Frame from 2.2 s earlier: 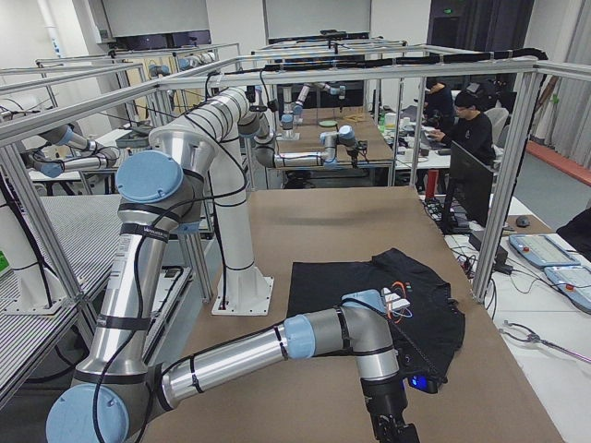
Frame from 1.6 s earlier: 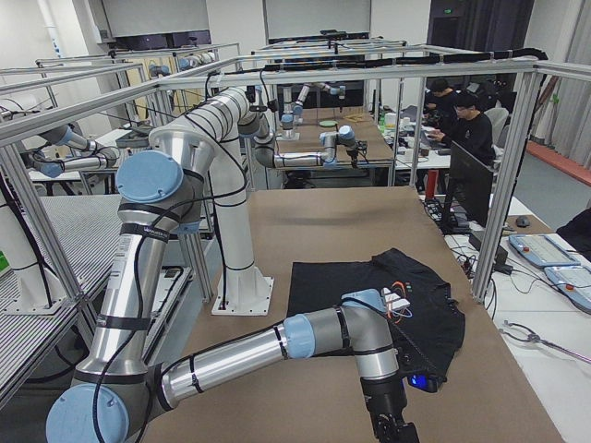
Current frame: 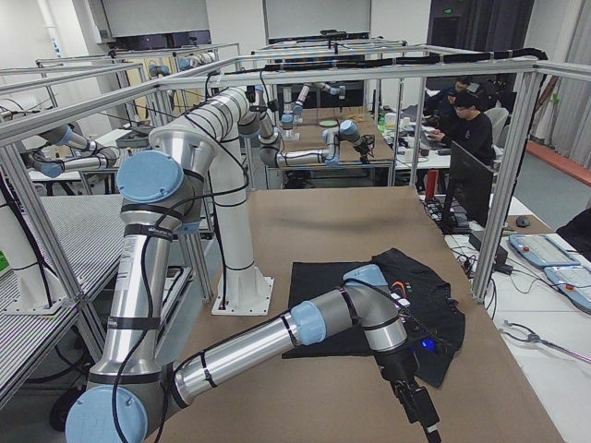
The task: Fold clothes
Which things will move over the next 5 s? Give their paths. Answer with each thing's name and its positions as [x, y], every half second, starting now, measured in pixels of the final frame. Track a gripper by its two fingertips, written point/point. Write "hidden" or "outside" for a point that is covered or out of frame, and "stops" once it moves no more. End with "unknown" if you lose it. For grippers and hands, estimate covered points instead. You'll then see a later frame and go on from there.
left gripper: [365, 164]/[368, 163] [376, 175]/[380, 174] [388, 185]/[392, 184] [392, 201]/[396, 200] [391, 219]/[395, 218] [390, 238]/[394, 237] [390, 248]/[394, 247] [392, 248]/[395, 248] [394, 250]/[395, 250] [395, 257]/[397, 257] [397, 264]/[399, 264]
right gripper: [433, 441]/[440, 441] [451, 441]/[458, 438] [469, 438]/[476, 434] [471, 431]/[477, 425] [461, 419]/[467, 414] [452, 408]/[457, 403] [446, 402]/[452, 398] stops

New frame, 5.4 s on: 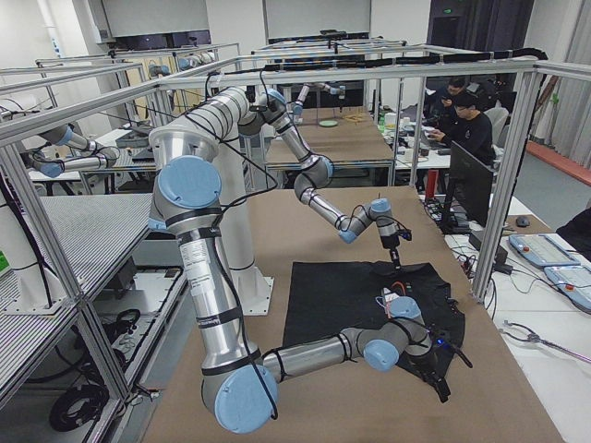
left gripper: [398, 269]/[400, 269] [396, 279]/[398, 279] [398, 282]/[401, 281] [399, 283]/[402, 281] [398, 283]/[402, 281] [398, 283]/[402, 281] [398, 283]/[402, 281] [399, 282]/[403, 280] [401, 279]/[405, 277] [403, 275]/[407, 273] [406, 271]/[409, 269]
right gripper: [442, 402]/[448, 399] [442, 402]/[448, 399] [443, 401]/[448, 397] [443, 398]/[449, 394] [442, 395]/[448, 392] [441, 393]/[446, 391] [440, 392]/[444, 391] [438, 382]/[441, 381] [431, 364]/[434, 363] [422, 339]/[425, 338] [413, 313]/[415, 312]

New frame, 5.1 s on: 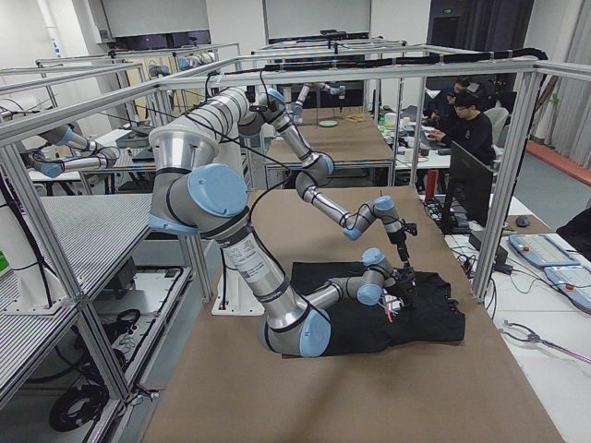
left gripper: [406, 269]/[410, 268] [384, 264]/[388, 263] [362, 259]/[367, 258] [340, 253]/[345, 252] [321, 256]/[325, 255] [301, 260]/[306, 259] [294, 262]/[299, 260] stops
right gripper: [410, 306]/[413, 305] [385, 315]/[389, 313] [360, 324]/[365, 321] [335, 332]/[341, 329] [309, 339]/[314, 335] [282, 345]/[287, 341] [275, 346]/[280, 342] [275, 346]/[280, 343] [275, 351]/[280, 348] [276, 356]/[280, 352] [278, 358]/[282, 354]

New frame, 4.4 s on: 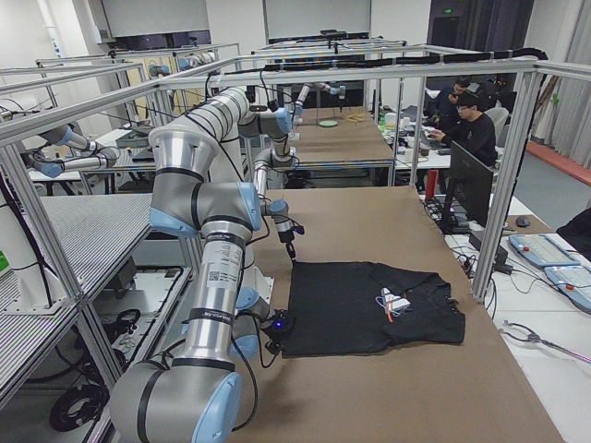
black T-shirt: [368, 309] [368, 309] [368, 309] [368, 309] [368, 307] [371, 303] [373, 299] [364, 298] [346, 298] [332, 299] [342, 298]
left gripper: [294, 261]/[295, 261] [294, 262]/[295, 262] [294, 262]/[295, 262] [294, 262]/[295, 262] [296, 257]/[298, 257] [301, 243]/[303, 243] [306, 229]/[308, 229] [306, 222]/[308, 222] [301, 219]/[303, 219] [301, 217]/[303, 217] [325, 221]/[327, 221]
right gripper: [275, 355]/[280, 352] [278, 357]/[282, 354] [280, 359]/[283, 356] [280, 357]/[282, 355] [284, 347]/[286, 347] [293, 328]/[295, 328] [302, 309]/[304, 309] [301, 301]/[303, 300] [292, 302]/[293, 301] [288, 304]/[290, 303] [319, 310]/[321, 309]

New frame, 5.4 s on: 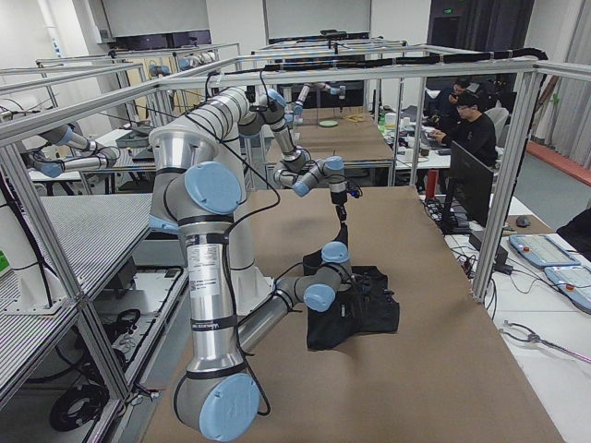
left gripper: [343, 223]/[344, 223] [352, 235]/[354, 235] [361, 247]/[363, 247] [365, 252]/[368, 251] [358, 248]/[361, 247] [346, 244]/[350, 243] [336, 247]/[340, 246] [326, 253]/[329, 252] [315, 259]/[319, 259] [314, 254]/[316, 254] [340, 248]/[342, 248]
right gripper: [343, 315]/[344, 314] [355, 322]/[357, 322] [367, 330]/[369, 329] [375, 335]/[377, 334] [376, 335]/[380, 333] stops

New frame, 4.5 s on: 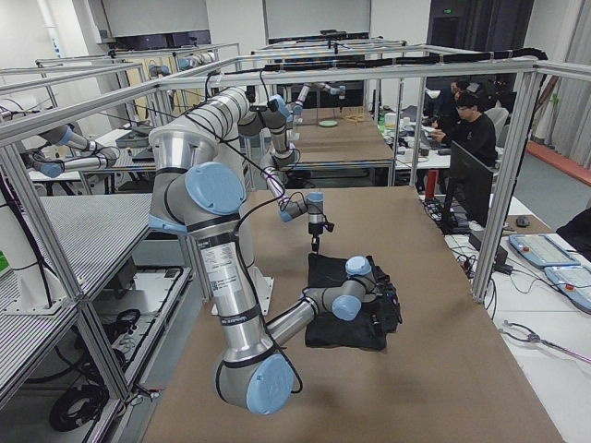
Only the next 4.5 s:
black T-shirt: [350, 302] [359, 298] [372, 295] [389, 292] [395, 292] stops
left gripper: [314, 254]/[316, 254] [342, 247]/[344, 247] [374, 248]/[376, 248] [408, 254]/[412, 253] [420, 254]/[426, 253] [422, 251]/[427, 250] stops
right gripper: [377, 338]/[382, 335] [377, 338]/[382, 335] [377, 338]/[383, 335] [378, 337]/[383, 335] [375, 335]/[380, 333] [367, 330]/[373, 327] [361, 326]/[366, 323] [355, 329]/[361, 325] [351, 328]/[356, 324] [348, 325]/[353, 322]

